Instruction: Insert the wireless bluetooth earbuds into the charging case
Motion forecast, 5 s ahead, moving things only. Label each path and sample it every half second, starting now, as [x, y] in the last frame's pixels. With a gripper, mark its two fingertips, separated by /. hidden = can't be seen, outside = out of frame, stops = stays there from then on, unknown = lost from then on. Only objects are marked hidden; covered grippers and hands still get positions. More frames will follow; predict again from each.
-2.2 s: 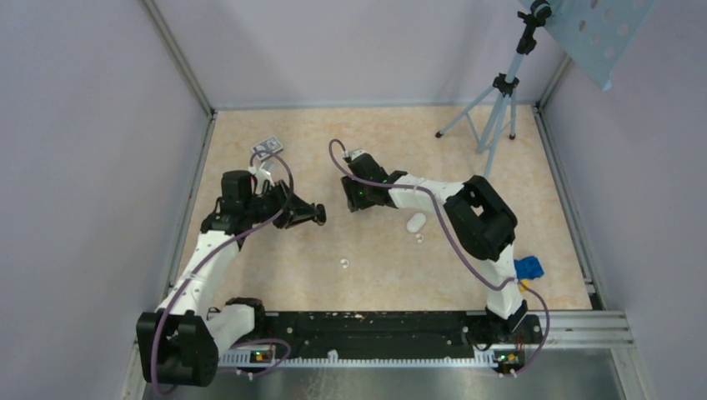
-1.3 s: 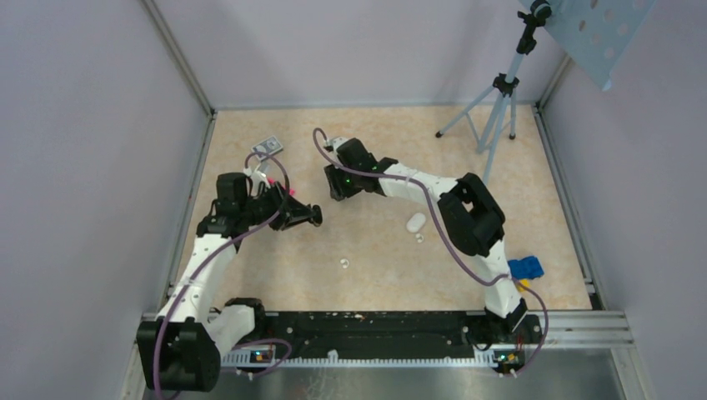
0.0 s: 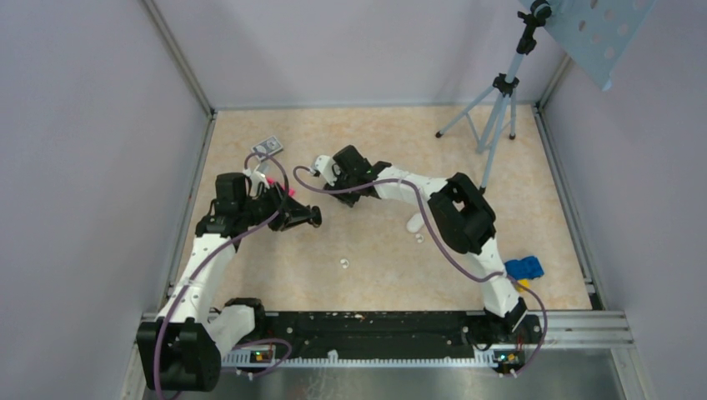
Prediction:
black charging case: [316, 217] [316, 217] [316, 217] [318, 218] [321, 219] [326, 214] [327, 210] stops
black earbud: hidden hidden hidden hidden [350, 191] [340, 200] [330, 202] stops
robot's left gripper: [311, 217]/[314, 213] [310, 217]/[314, 213] [310, 217]/[314, 213] [310, 217]/[314, 213] [314, 218]/[317, 213] [321, 211]/[322, 206] [321, 206]/[323, 200] stops
robot's right gripper: [341, 202]/[345, 194] [336, 198]/[340, 190] [336, 194]/[338, 190] [340, 197]/[341, 195] [351, 192]/[353, 190] [340, 196]/[342, 193] [327, 199]/[329, 197] [324, 203]/[326, 200] [321, 201]/[323, 198] stops

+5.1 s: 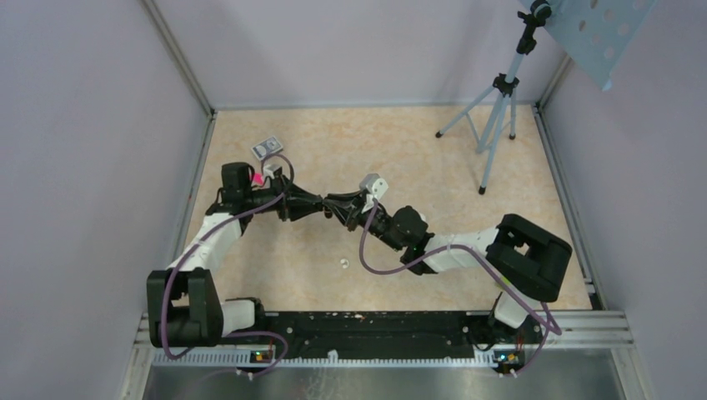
robot's right gripper: [324, 198]/[326, 196] [325, 202]/[326, 200] [322, 207]/[324, 205] [323, 208]/[325, 206] [323, 213]/[325, 211] [320, 221]/[329, 209] [327, 215]/[345, 194] [312, 204]/[339, 186] [318, 220]/[345, 203] [320, 217]/[347, 201] [328, 213]/[357, 198]

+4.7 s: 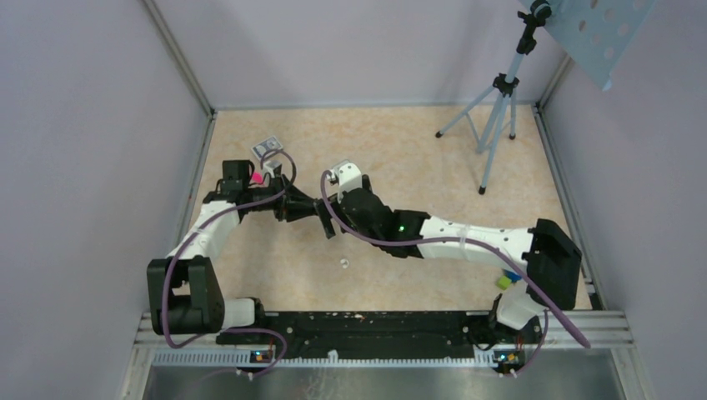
robot's right gripper: [322, 215]/[349, 199] [329, 213]/[358, 198] [341, 207]/[371, 196] [378, 189]/[398, 188] [364, 183]/[377, 183] [370, 187]/[380, 186] [350, 190]/[360, 190] [359, 193]/[371, 191] [367, 195]/[379, 192] [370, 193]/[382, 191] [363, 184]/[373, 183]

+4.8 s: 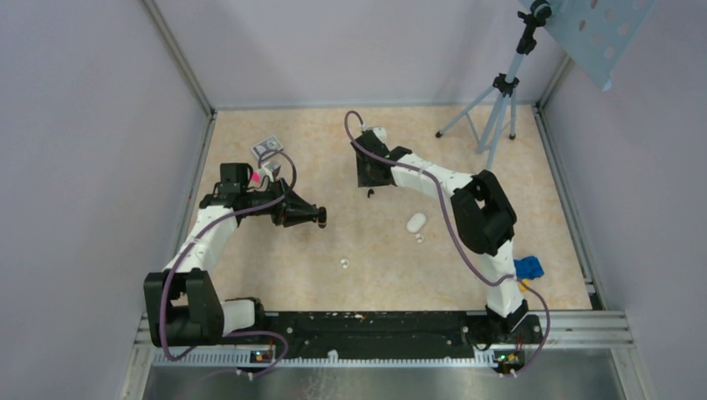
black earbud: [370, 193] [370, 193] [370, 194] [368, 195] [369, 199] [371, 223] [371, 240] [371, 240] [370, 241] hidden hidden
robot's right gripper: [363, 183]/[375, 182] [366, 190]/[374, 189] [366, 190]/[373, 189] [367, 190]/[370, 190] [372, 197]/[374, 197] [369, 224]/[371, 223] [369, 231]/[379, 225] [367, 234]/[378, 232] [364, 233]/[372, 232] stops

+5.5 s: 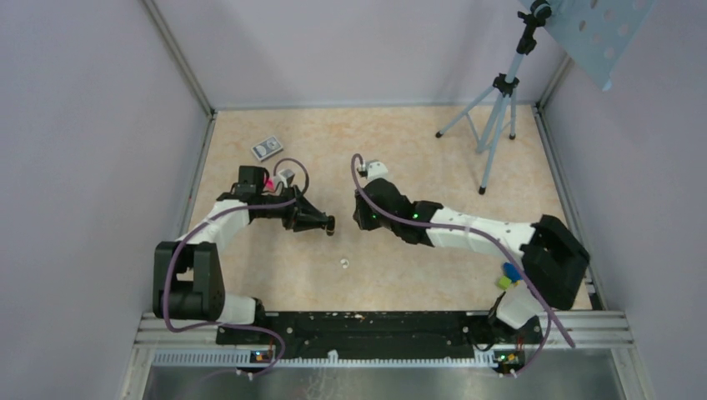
black charging case: [330, 225] [333, 221] [333, 220] [334, 218] [333, 214] [333, 211] [333, 208] stops
robot's left gripper: [325, 223]/[328, 218] [327, 211]/[329, 206] [328, 211]/[330, 206] [328, 217]/[329, 211] [328, 213]/[328, 207] [328, 209]/[328, 203] [327, 206]/[328, 200] stops
robot's right gripper: [355, 215]/[359, 214] [334, 194]/[337, 192] [335, 210]/[337, 208] [336, 200]/[338, 197] [334, 200]/[336, 197] [333, 202]/[335, 200] [332, 205]/[334, 203] [330, 204]/[332, 201] [328, 202]/[330, 200] [331, 201]/[333, 199] [331, 203]/[337, 197]

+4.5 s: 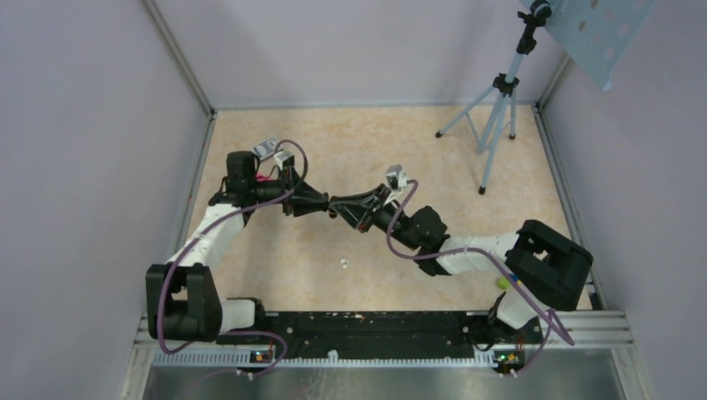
black charging case: [333, 207] [333, 203] [334, 204] [340, 203] [356, 183] [354, 185] stops
robot's left gripper: [327, 204]/[328, 198] [327, 201]/[327, 195] [327, 203]/[327, 197] [334, 202]/[335, 198] [353, 180]/[355, 176] [348, 188]/[352, 184] [325, 176]/[341, 167] [327, 219]/[340, 209] stops
robot's right gripper: [331, 201]/[333, 199] [332, 203]/[336, 198] [338, 200]/[350, 187] [378, 190]/[402, 187] [407, 213]/[433, 212] [412, 216]/[439, 215] [416, 223]/[447, 223] [407, 225]/[435, 215] [405, 222]/[432, 215] [413, 219]/[427, 224] [414, 218]/[423, 223]

